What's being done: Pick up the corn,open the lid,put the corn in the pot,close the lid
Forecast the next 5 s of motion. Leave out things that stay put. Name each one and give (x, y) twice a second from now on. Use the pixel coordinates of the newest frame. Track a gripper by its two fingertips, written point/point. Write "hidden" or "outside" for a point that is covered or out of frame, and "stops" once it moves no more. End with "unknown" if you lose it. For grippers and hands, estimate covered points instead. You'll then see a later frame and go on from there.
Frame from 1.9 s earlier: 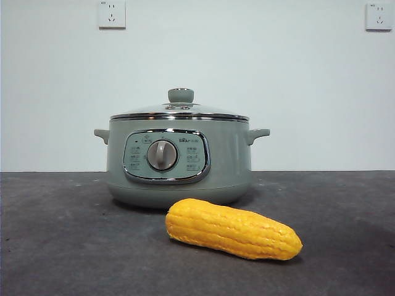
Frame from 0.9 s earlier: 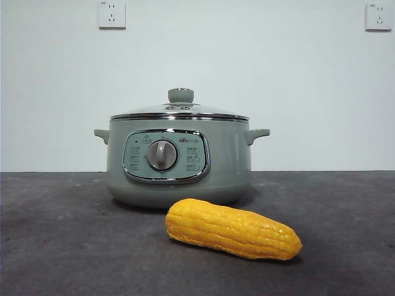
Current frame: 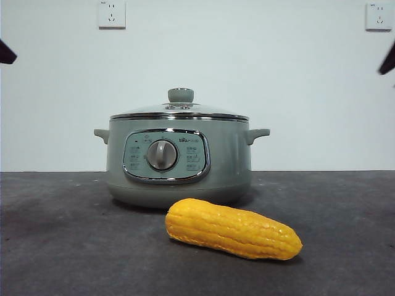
yellow corn cob: (233, 229) (233, 229) (233, 229) (233, 229) (230, 232) (260, 151) (316, 71) (343, 42) (345, 43) stops
glass pot lid with green knob: (180, 109) (180, 109) (180, 109) (180, 109) (180, 109) (180, 109) (180, 109) (180, 109) (179, 109) (178, 106) (174, 93)
left gripper: (15, 60)/(6, 0) (32, 53)/(24, 0) (35, 54)/(28, 0) (34, 56)/(27, 0) (33, 57)/(27, 0) (85, 33)/(99, 0) (119, 62)/(149, 46) (151, 93)/(189, 82) (168, 100)/(198, 96) (169, 98)/(194, 98) (165, 83)/(190, 82)
right gripper: (380, 73)/(394, 111) (279, 93)/(332, 128) (210, 164)/(270, 175) (186, 219)/(245, 212) (203, 244)/(238, 225) (232, 159)/(269, 144) (289, 75)/(321, 65) (315, 45)/(346, 36) (317, 46)/(348, 37) stops

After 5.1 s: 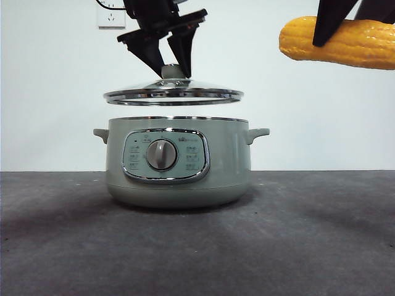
yellow corn cob: (347, 43) (272, 65) (187, 88) hidden hidden hidden hidden hidden hidden hidden hidden
glass pot lid with green knob: (173, 89) (89, 67) (45, 71) (46, 71) (46, 70) (47, 70) (93, 67) (139, 62) (172, 79) (180, 99) (179, 107)
left gripper: (164, 78)/(189, 78) (83, 53)/(108, 56) (37, 57)/(64, 60) (38, 57)/(65, 60) (37, 57)/(64, 60) (39, 57)/(66, 60) (86, 53)/(112, 56) (130, 49)/(156, 49) (162, 68)/(187, 67) (171, 89)/(196, 89) (171, 99)/(195, 99)
right gripper: (317, 46)/(349, 37) (249, 66)/(287, 60) (173, 90)/(201, 89) (171, 142)/(199, 142) (159, 157)/(200, 163) (160, 98)/(201, 107) (178, 66)/(219, 29) (251, 39)/(287, 0) (343, 29)/(367, 0) (382, 22)/(394, 0) (389, 12)/(394, 0)

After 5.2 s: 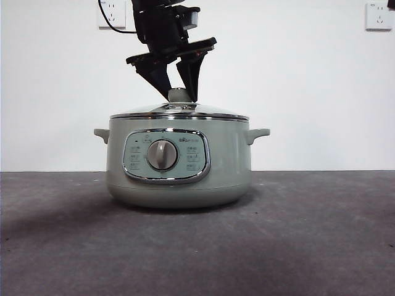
left gripper: (171, 102)/(196, 102) (168, 102)/(193, 101) (163, 101)/(200, 94) outside outside outside outside outside outside outside outside

